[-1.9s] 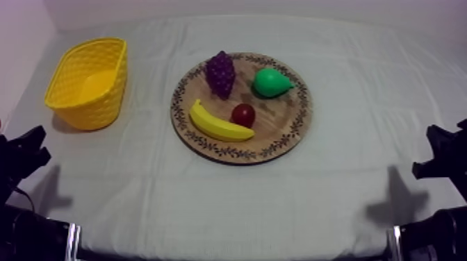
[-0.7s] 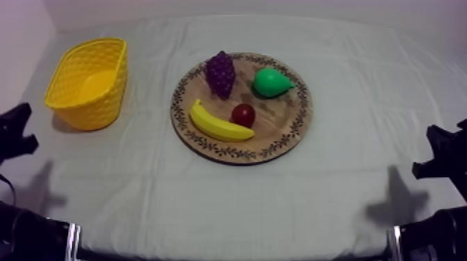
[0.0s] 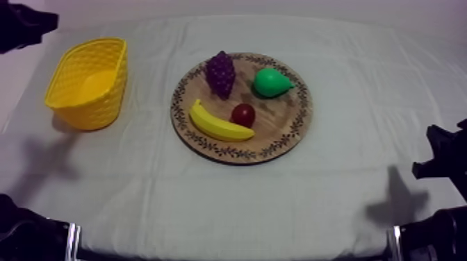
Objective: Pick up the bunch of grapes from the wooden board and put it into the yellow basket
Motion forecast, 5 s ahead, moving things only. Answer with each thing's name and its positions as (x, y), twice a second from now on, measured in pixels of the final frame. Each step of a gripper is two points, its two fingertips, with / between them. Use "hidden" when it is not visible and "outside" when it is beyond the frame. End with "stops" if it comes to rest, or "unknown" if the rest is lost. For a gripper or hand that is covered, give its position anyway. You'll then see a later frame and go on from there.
robot's left gripper: (51, 27)/(51, 27) (113, 30)/(113, 30) (154, 15)/(154, 15) (203, 1)/(203, 1) (204, 24)/(230, 24) (191, 28)/(240, 25) (197, 52)/(243, 49) (201, 67)/(244, 64) (198, 75)/(240, 73) (202, 78)/(242, 77) (208, 78)/(237, 78)

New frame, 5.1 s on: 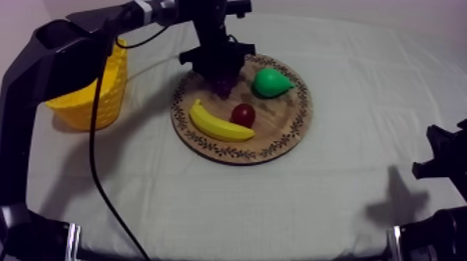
purple bunch of grapes: (221, 75) (216, 60) (189, 60) (131, 69) (85, 64) (77, 65) (83, 74) (90, 83) stops
robot's left gripper: (208, 78)/(238, 78) (207, 68)/(238, 68) (183, 53)/(218, 55) (117, 69)/(151, 66) (69, 71)/(98, 62) (68, 65)/(96, 57) (76, 75)/(104, 68) (71, 72)/(111, 63) (67, 61)/(102, 53) (53, 75)/(75, 69) (50, 106)/(60, 103)

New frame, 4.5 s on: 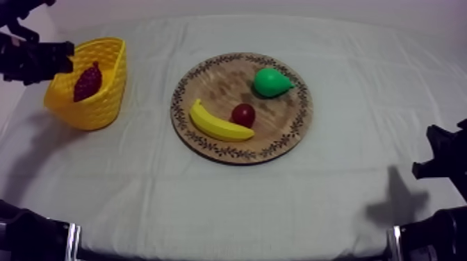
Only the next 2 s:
robot's left gripper: (53, 75)/(75, 69) (50, 106)/(60, 103) (47, 128)/(47, 128) (50, 138)/(50, 138) (45, 126)/(45, 126)

